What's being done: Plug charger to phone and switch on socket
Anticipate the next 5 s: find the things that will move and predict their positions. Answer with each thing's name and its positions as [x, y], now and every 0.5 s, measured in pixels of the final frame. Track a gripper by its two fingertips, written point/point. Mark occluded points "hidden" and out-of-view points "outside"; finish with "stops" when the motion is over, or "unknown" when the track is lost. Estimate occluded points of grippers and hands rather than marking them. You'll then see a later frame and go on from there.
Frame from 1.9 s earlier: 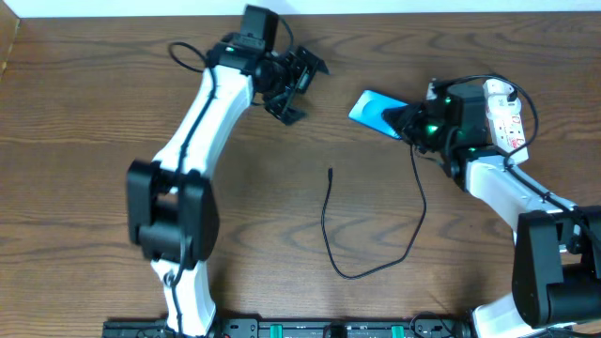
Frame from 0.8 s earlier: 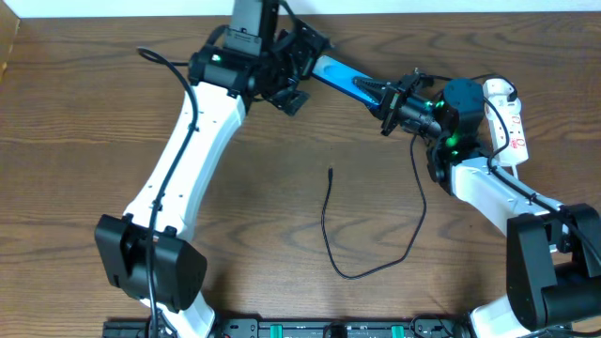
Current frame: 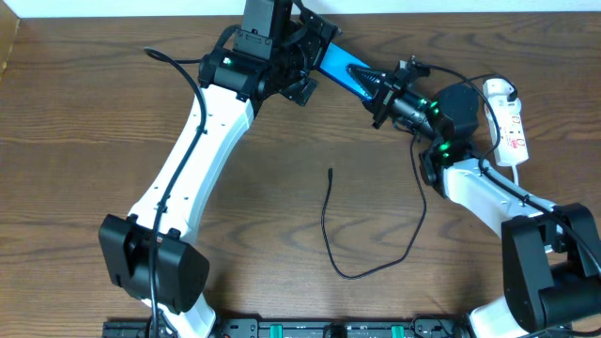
blue-screen smartphone: [347, 72] [351, 61] [349, 64] [347, 66] [346, 69] [350, 68] [370, 57] [376, 55] [378, 55] stops
robot's left gripper: [314, 76]/[336, 29] [311, 74]/[332, 27] [310, 64]/[331, 23] [308, 61]/[334, 23] [307, 63]/[335, 21] [320, 48]/[346, 8] [329, 41]/[352, 0] [347, 47]/[367, 8] [348, 47]/[367, 8] [353, 49]/[374, 11] [359, 46]/[376, 18]
robot's right gripper: [347, 69]/[347, 69] [351, 58]/[351, 58] [349, 61]/[349, 61] [347, 62]/[347, 63] [346, 66]/[346, 66] [349, 68]/[349, 68] [378, 58]/[378, 58] stops

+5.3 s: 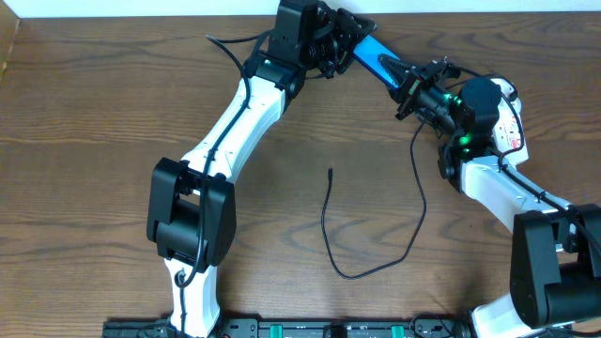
blue-screen smartphone: [378, 60] [375, 61] [372, 61] [368, 61] [363, 62] [306, 59] [266, 68] [229, 76] stops
robot's left gripper: [361, 41]/[373, 23] [364, 36]/[368, 29] [364, 34]/[365, 33] [362, 35]/[363, 34] [354, 35]/[355, 34] [300, 33]/[301, 32] [260, 49]/[260, 48] [238, 47]/[238, 46] stops
robot's right gripper: [378, 60]/[378, 60] [375, 60]/[375, 60] [373, 61]/[373, 61] [365, 62]/[359, 77] [359, 64]/[353, 84] [364, 68]/[363, 84] [362, 79]/[365, 93] [331, 96]/[354, 115] [310, 147]/[346, 156] [320, 169]/[355, 177] [309, 187]/[342, 192]

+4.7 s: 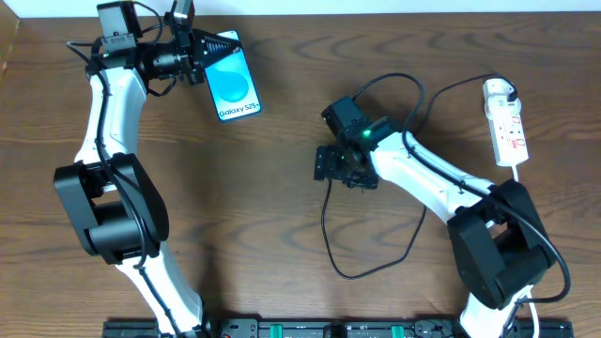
blue-screen smartphone: [229, 76] [229, 76] [229, 76] [229, 76] [229, 75] [227, 59] [222, 34] [226, 21] [237, 20] [242, 23] [246, 25]
black charging cable: [401, 186] [401, 186] [401, 186] [401, 185] [399, 183] [385, 172] [372, 158] [367, 149] [364, 143] stops
robot's left gripper: [238, 47]/[238, 46] [238, 47]/[238, 46] [238, 47]/[238, 46] [238, 47]/[238, 46] [238, 47]/[238, 46] [235, 31]/[235, 30] outside outside outside outside outside
robot's right gripper: [319, 173]/[353, 180] [311, 187]/[340, 191] [314, 181]/[335, 184] [323, 183]/[328, 184] [328, 176]/[328, 176] [285, 148]/[285, 148] [274, 120]/[274, 120] [271, 107]/[271, 107] [270, 96]/[270, 96] [273, 91]/[273, 91] [273, 91]/[273, 91]

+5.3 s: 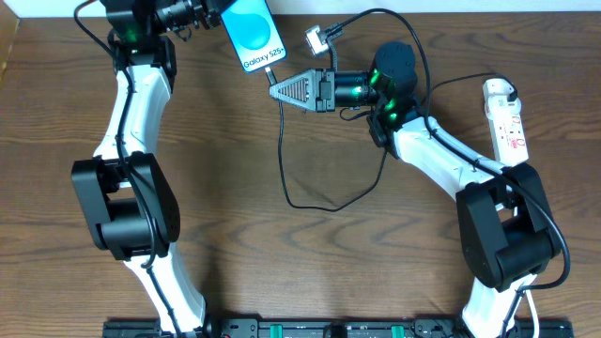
blue-screen smartphone: [250, 26] [250, 29] [250, 31] [254, 35] [251, 39] [221, 38] [223, 36] [236, 43] [249, 51] [260, 67] [279, 87]
black charging cable: [363, 141] [363, 141] [363, 142] [361, 143] [356, 143] [344, 138] [345, 138] [351, 143] [357, 148] [363, 156] [372, 165]
robot's left gripper: outside outside outside outside outside outside outside outside [259, 21]/[259, 20] [262, 43]/[262, 43] [282, 74]/[282, 73]
robot's right gripper: [273, 91]/[273, 91] [273, 91]/[273, 91] [272, 92]/[272, 92] [269, 91]/[269, 91] [275, 74]/[280, 75] [331, 71]/[345, 93] [352, 123]/[383, 142] [363, 136]/[398, 152] [374, 148]/[409, 168] [378, 120]/[409, 140] [378, 103]/[410, 120]

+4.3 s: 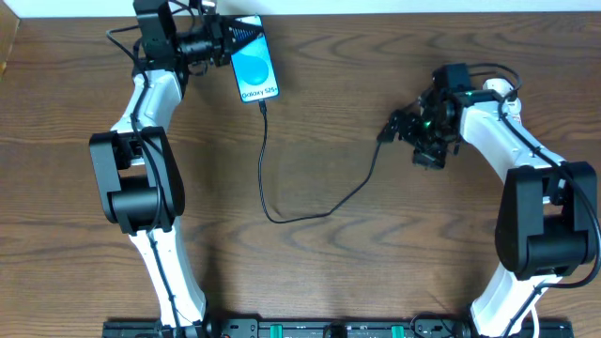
blue-screen smartphone: [253, 59] [272, 79] [291, 99] [308, 114] [323, 126] [339, 137] [344, 140] stops
black charging cable: [360, 153] [368, 162] [377, 170] [385, 177] [392, 182] [400, 188] stops
robot's left gripper: [261, 32]/[261, 31] [268, 63]/[269, 62] [303, 82]/[303, 81] [327, 95]/[328, 95] [333, 108]/[334, 108] [347, 117]/[348, 116] [351, 119]/[352, 119] [350, 119]/[351, 119] [346, 119]/[347, 119] [344, 122]/[346, 121] [342, 123]/[348, 121]
robot's right gripper: [379, 136]/[412, 156] [379, 104]/[410, 121] [375, 105]/[407, 121] [366, 109]/[398, 123] [365, 110]/[398, 124] [365, 112]/[399, 126] stops

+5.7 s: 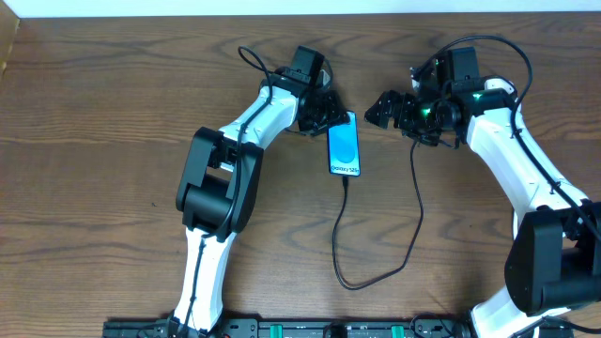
robot's left gripper: [333, 126]/[348, 120] [316, 122]/[335, 116] [255, 109]/[278, 100] [199, 105]/[228, 100] [158, 96]/[210, 91] stops
robot's right gripper: [367, 115]/[401, 129] [367, 116]/[401, 130] [368, 117]/[403, 131] [370, 117]/[405, 130] [371, 117]/[406, 130] [381, 111]/[417, 122] [493, 75]/[535, 89] [526, 91]/[566, 106] [498, 101]/[533, 112] [486, 110]/[519, 119] [485, 107]/[516, 115]

